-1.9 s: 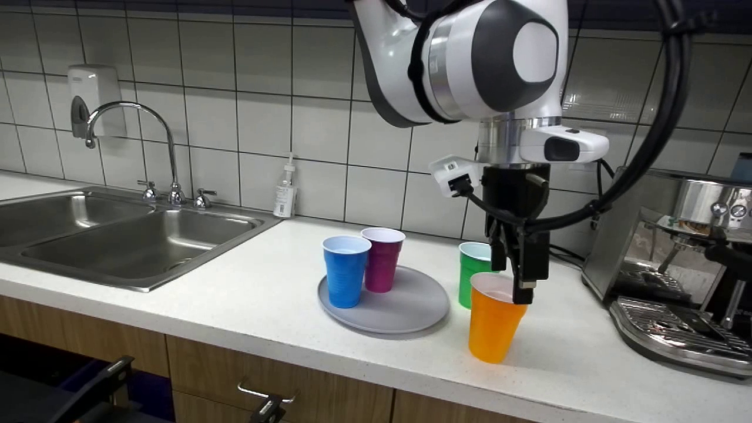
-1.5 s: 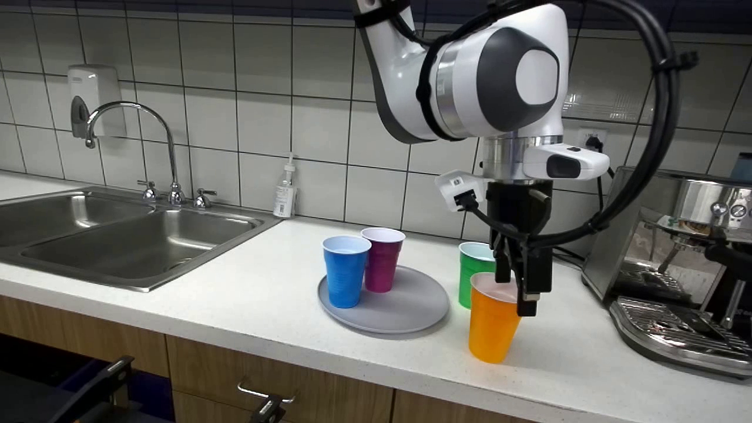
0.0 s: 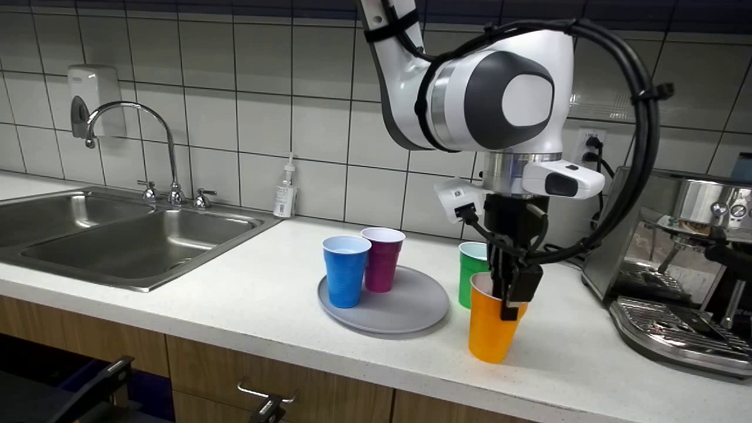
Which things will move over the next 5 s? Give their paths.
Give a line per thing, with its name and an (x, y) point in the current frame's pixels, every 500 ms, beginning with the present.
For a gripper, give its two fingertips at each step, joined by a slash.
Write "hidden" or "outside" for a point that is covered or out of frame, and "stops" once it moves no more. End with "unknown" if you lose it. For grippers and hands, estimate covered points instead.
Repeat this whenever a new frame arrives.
orange plastic cup: (496, 317) (495, 315) (495, 304) (480, 285) (451, 278) (419, 276) (400, 277) (394, 276) stops
gripper: (510, 321)/(499, 305) (506, 315)/(505, 313) (508, 305)/(507, 303) (496, 283)/(495, 282) (465, 276)/(463, 274) (428, 272)/(427, 271) (408, 274)/(407, 272) (403, 272)/(402, 271) stops

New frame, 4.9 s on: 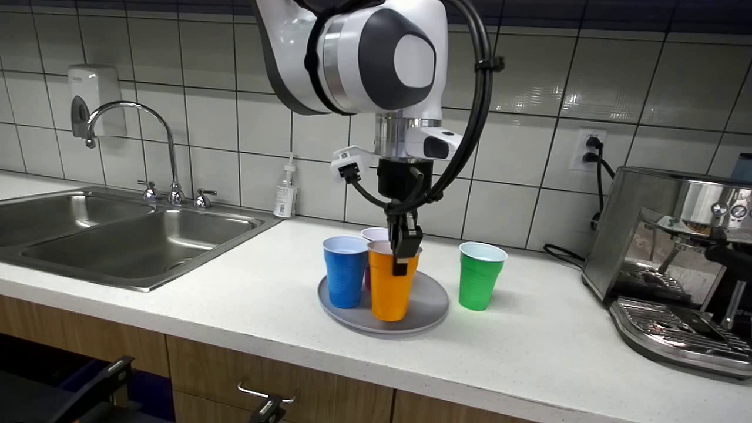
gripper: (400, 275)/(399, 274) (398, 278)/(397, 277) (395, 282)/(394, 281) (396, 283)/(396, 282) (399, 282)/(398, 281) (399, 282)/(399, 281) (401, 282)/(401, 281) (401, 296)/(397, 279) (405, 294)/(398, 268) (417, 281)/(408, 255) (438, 258)/(422, 233)

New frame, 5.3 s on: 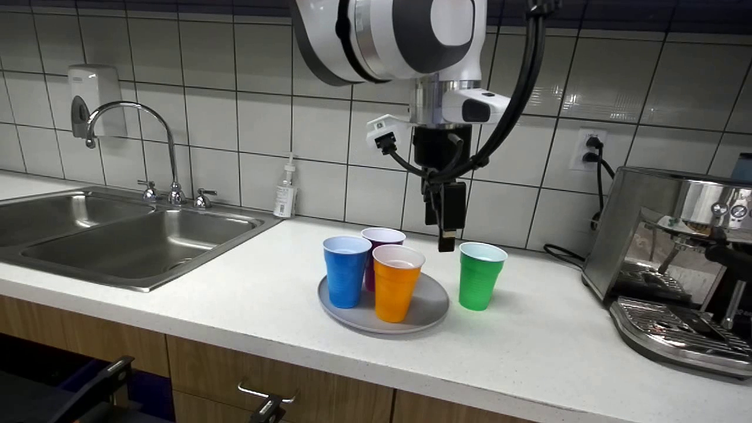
gripper: (447, 251)/(430, 226) (488, 236)/(463, 214) (513, 236)/(482, 216) (522, 246)/(489, 228) (527, 259)/(493, 242) (527, 269)/(493, 252) (528, 277)/(495, 260) (522, 283)/(498, 270) (514, 280)/(509, 277) (512, 270)/(510, 269) (515, 267)/(513, 266)

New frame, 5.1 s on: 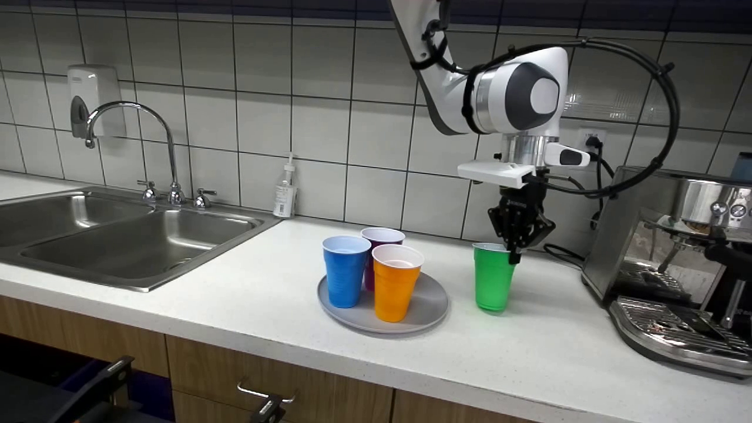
green plastic cup: (495, 275) (486, 265) (475, 258) (459, 256) (443, 254) (431, 254) (421, 255) (421, 255) (421, 257) stops
gripper: (515, 266)/(513, 265) (508, 256)/(506, 255) (497, 248)/(495, 248) (483, 245)/(481, 244) (466, 244)/(464, 243) (451, 242)/(449, 241) (444, 243)/(442, 242) (444, 243)/(441, 242) (443, 246)/(441, 245) (444, 249)/(442, 249) (446, 251)/(444, 250)

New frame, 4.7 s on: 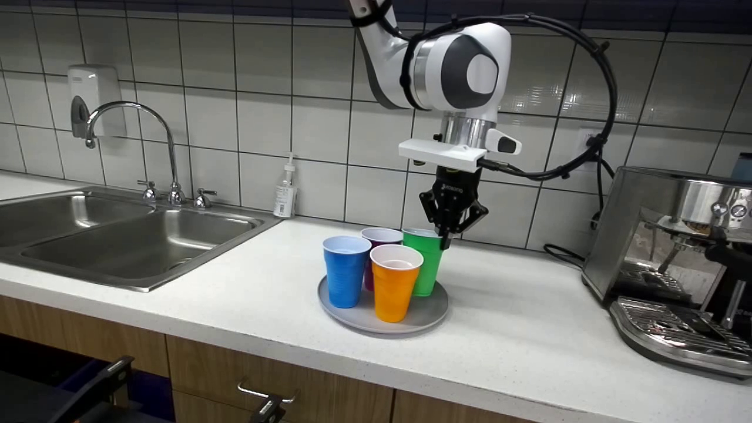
gripper: (445, 251)/(442, 250) (447, 252)/(444, 251) (449, 254)/(447, 254) (451, 259)/(449, 258) (452, 259)/(450, 258) (452, 261)/(449, 260) (459, 263)/(442, 257) (474, 261)/(434, 247) (482, 248)/(440, 234) (479, 229)/(435, 215) (463, 208)/(416, 194)

